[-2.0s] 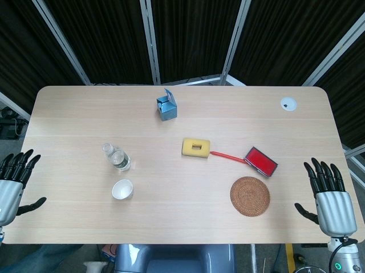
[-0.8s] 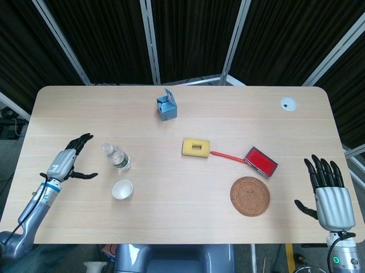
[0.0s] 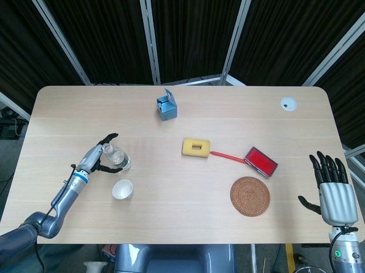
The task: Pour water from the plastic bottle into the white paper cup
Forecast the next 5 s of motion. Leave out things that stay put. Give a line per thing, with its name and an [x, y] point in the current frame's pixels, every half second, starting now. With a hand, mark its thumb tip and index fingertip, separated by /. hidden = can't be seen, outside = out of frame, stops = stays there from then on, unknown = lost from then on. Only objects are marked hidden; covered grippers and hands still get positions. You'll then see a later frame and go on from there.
clear plastic water bottle: [117, 158] [120, 158] [123, 152] [113, 147] [89, 148] [83, 161] [91, 168] [95, 168] stops
left robot hand: [122, 169]/[118, 135] [129, 169]/[125, 136] [129, 161]/[132, 148] [120, 157]/[121, 142] [95, 159]/[94, 139] [83, 169]/[88, 151] [88, 175]/[96, 158] [88, 175]/[99, 158] [88, 172]/[101, 155] [87, 170]/[100, 154] [90, 171]/[103, 155]

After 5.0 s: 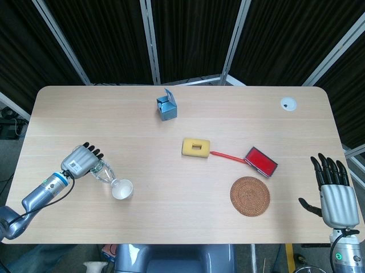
clear plastic water bottle: [96, 167] [94, 165] [94, 165] [94, 164] [94, 165] [96, 164] [100, 153] [108, 141] [110, 145] [112, 154] [112, 156]
left robot hand: [90, 171]/[103, 155] [88, 169]/[101, 154] [87, 169]/[100, 154] [87, 169]/[101, 154] [87, 169]/[101, 154] [91, 169]/[103, 153] [101, 163]/[109, 146] [116, 152]/[119, 137] [118, 155]/[120, 141] [118, 163]/[120, 148] [119, 165]/[121, 150]

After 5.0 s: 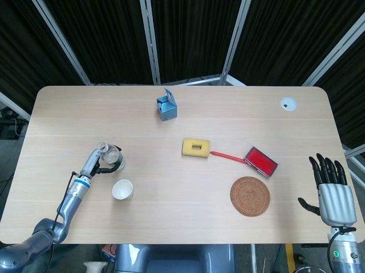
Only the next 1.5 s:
left robot hand: [119, 165]/[121, 150] [120, 170]/[113, 138] [107, 168]/[100, 132] [95, 168]/[90, 130]

